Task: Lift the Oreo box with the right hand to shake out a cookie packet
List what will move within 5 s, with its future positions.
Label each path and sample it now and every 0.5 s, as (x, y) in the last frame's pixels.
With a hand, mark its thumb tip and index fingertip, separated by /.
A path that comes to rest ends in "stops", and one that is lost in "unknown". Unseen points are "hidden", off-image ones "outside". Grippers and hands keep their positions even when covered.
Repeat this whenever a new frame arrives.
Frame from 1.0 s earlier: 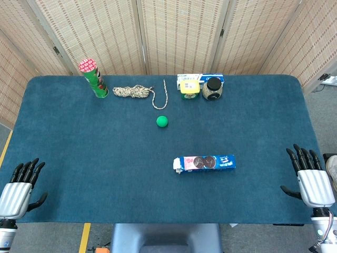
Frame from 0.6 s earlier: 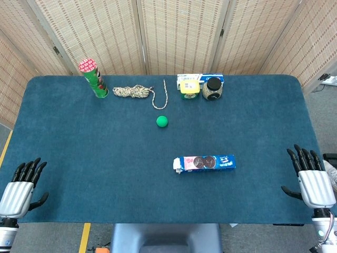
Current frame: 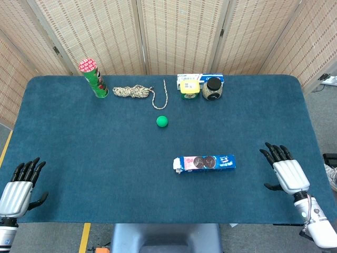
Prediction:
blue and pink Oreo box: (205, 163) (205, 163) (205, 163) (205, 163) (207, 160) (219, 152) (235, 143) (248, 141) (243, 144) (217, 153) (199, 165)
right robot hand: (264, 184)/(260, 150) (243, 173)/(236, 149) (235, 172)/(229, 151) (233, 170)/(229, 151) (234, 165)/(229, 148) (246, 157)/(238, 138) (259, 150)/(252, 130) (270, 150)/(265, 129) (264, 154)/(260, 133) (242, 164)/(240, 143) (226, 174)/(224, 155)

